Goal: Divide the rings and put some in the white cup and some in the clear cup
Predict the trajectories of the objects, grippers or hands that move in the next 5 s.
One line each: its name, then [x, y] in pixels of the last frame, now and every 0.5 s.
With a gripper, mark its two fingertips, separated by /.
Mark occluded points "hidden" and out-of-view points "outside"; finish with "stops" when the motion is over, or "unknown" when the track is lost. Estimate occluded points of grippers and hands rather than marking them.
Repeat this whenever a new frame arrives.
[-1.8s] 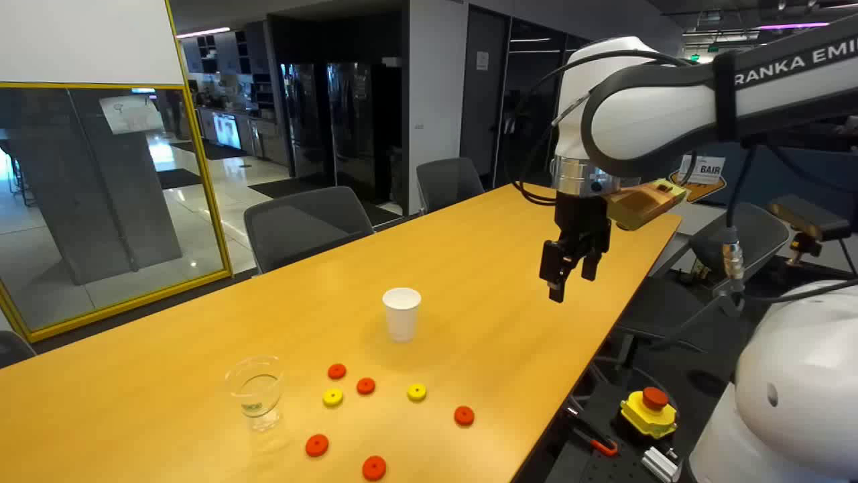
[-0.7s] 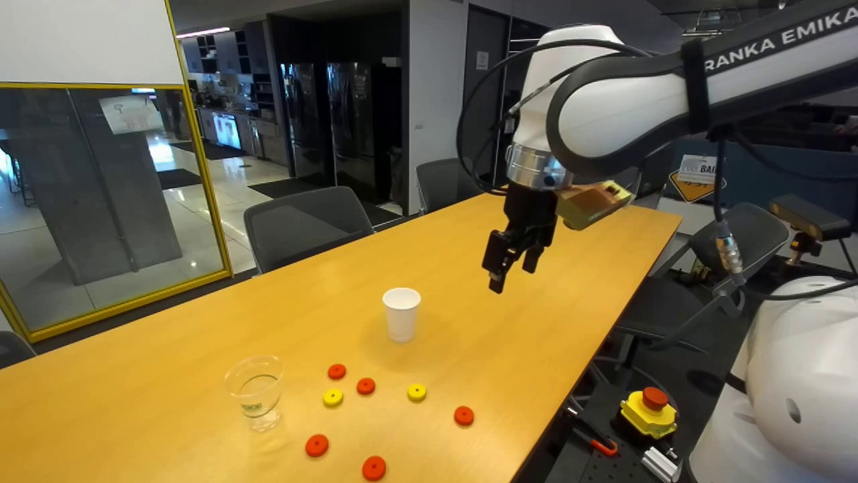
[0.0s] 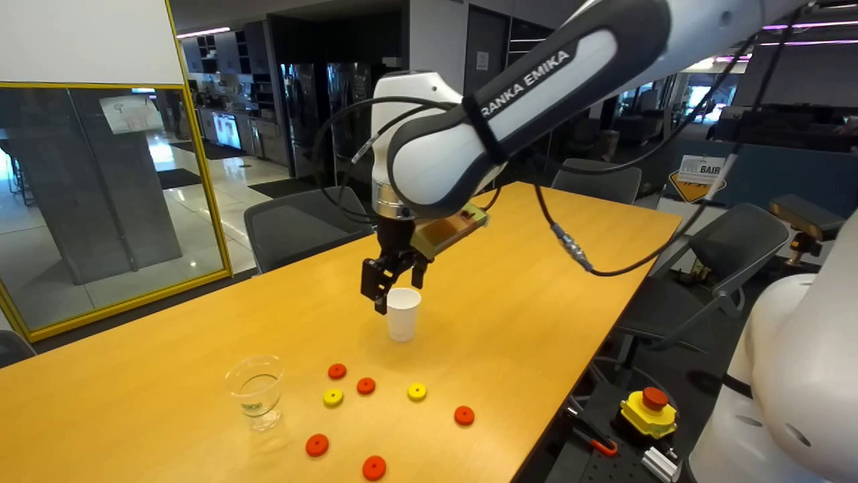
red ring: [337, 372] [337, 372] [337, 372] [337, 372] [337, 372] [337, 372] [337, 372] [337, 370] [338, 363] [340, 355] [318, 334]
gripper: [418, 286]/[385, 310] [379, 299]/[345, 319] [358, 324]/[324, 343] [355, 344]/[318, 362] [355, 350]/[319, 367] [358, 361]/[321, 380] [356, 363]/[320, 381] [357, 358]/[321, 375] [348, 363]/[325, 375] [349, 363]/[333, 372] [330, 318]/[313, 327]

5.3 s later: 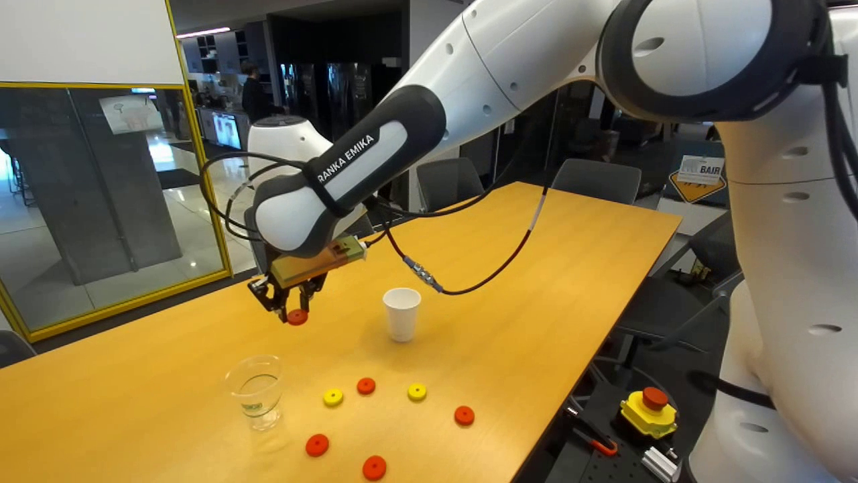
red ring: [296, 317] [260, 348] [253, 367] [253, 374] [258, 399] [261, 419] stops
gripper: [304, 309]/[285, 318] [265, 340]/[242, 352] [261, 358]/[239, 370] [260, 358]/[239, 369] [271, 345]/[228, 366] [291, 311]/[243, 334] [359, 310]/[318, 330] [385, 346]/[346, 363] [382, 370]/[341, 385] [392, 374]/[352, 388] [396, 377]/[357, 391]

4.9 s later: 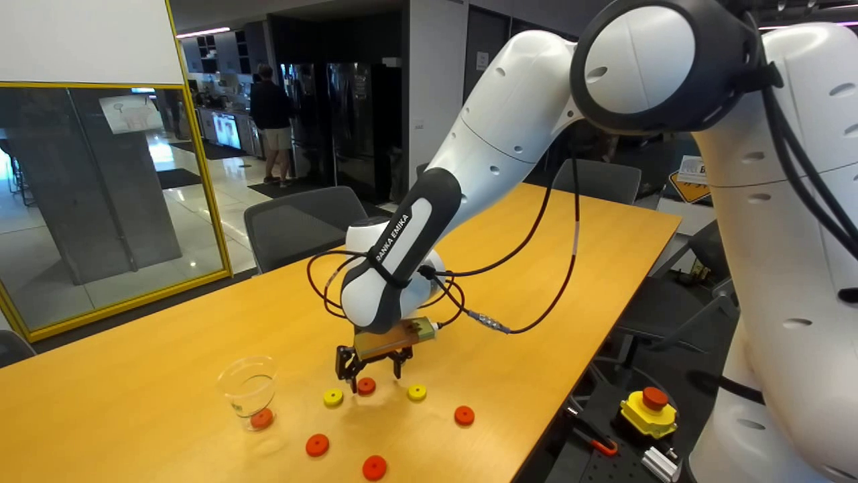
red ring: [366, 386] [366, 386] [374, 382] [368, 366] [322, 360] [274, 355] [256, 358] [246, 363] [245, 376] [249, 392] [252, 409]
gripper: [396, 376]/[356, 389] [397, 379]/[358, 392] [385, 382]/[365, 389] [379, 367]/[362, 374] [346, 328]/[327, 336] [286, 345]/[262, 356] [263, 361]/[238, 374] [257, 359]/[234, 372] [262, 361]/[232, 378] [271, 345]/[221, 372] [300, 324]/[253, 350]

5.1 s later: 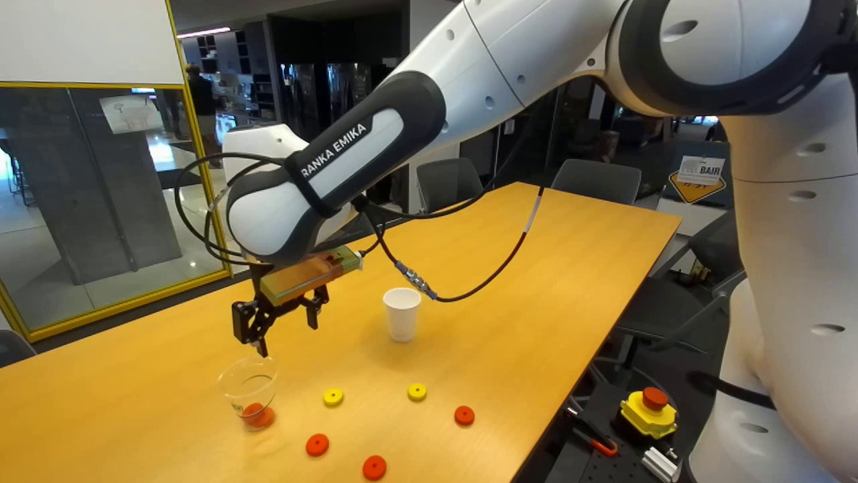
yellow ring: [332, 397] [332, 397] [332, 397] [332, 397] [332, 397] [332, 397] [332, 397] [332, 392] [330, 375] [351, 338] [381, 295]
gripper: [312, 326]/[266, 352] [344, 349]/[303, 373] [359, 365]/[319, 386] [361, 376]/[321, 397] [354, 382]/[313, 403] [357, 381]/[317, 401] [355, 383]/[315, 404] [347, 390]/[323, 403] [341, 382]/[324, 391] [347, 314]/[331, 320] [387, 283]/[372, 288]

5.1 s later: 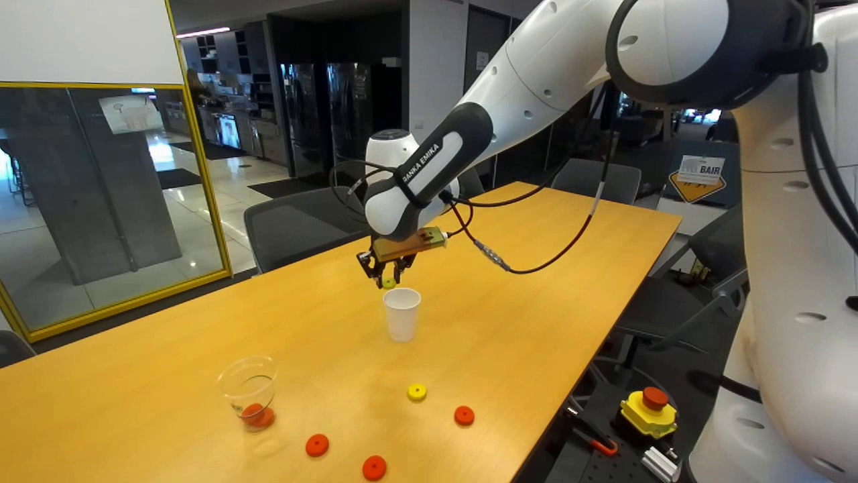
yellow ring: [389, 283] [403, 292] [405, 295] hidden hidden hidden hidden hidden hidden hidden hidden
gripper: [395, 281]/[380, 286] [411, 289]/[396, 294] [413, 293]/[398, 298] [419, 286]/[388, 296] [428, 283]/[392, 294] [433, 339]/[392, 351] [436, 365]/[395, 378] [442, 381]/[403, 394] [447, 385]/[408, 398] [439, 382]/[400, 395] [436, 382]/[397, 396]

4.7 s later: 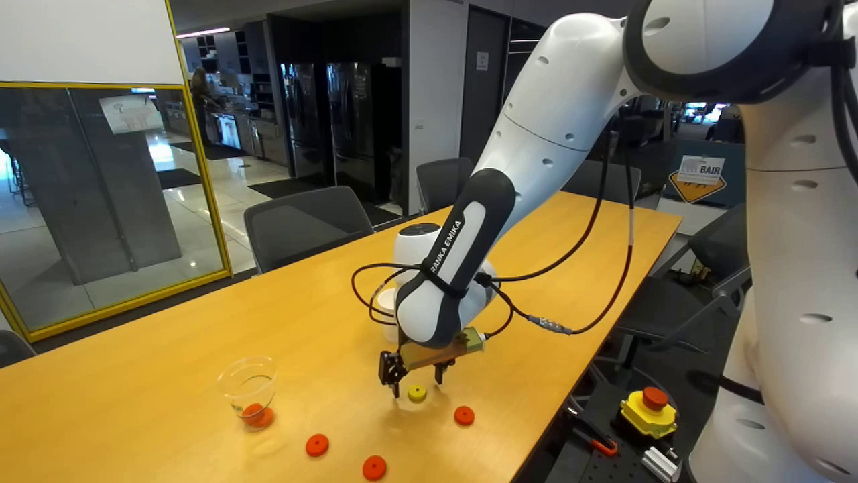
yellow ring: [417, 392] [417, 392] [417, 392] [418, 388] [418, 346] [406, 298] [398, 284] [398, 290] hidden hidden hidden
gripper: [437, 381]/[398, 394] [437, 383]/[398, 396] [431, 387]/[403, 397] [425, 385]/[408, 391] [425, 343]/[409, 347] [413, 295]/[396, 299] [404, 281]/[388, 285] [405, 287]/[390, 291] [411, 287]/[383, 295] [407, 283]/[371, 294] [386, 326]/[346, 347]

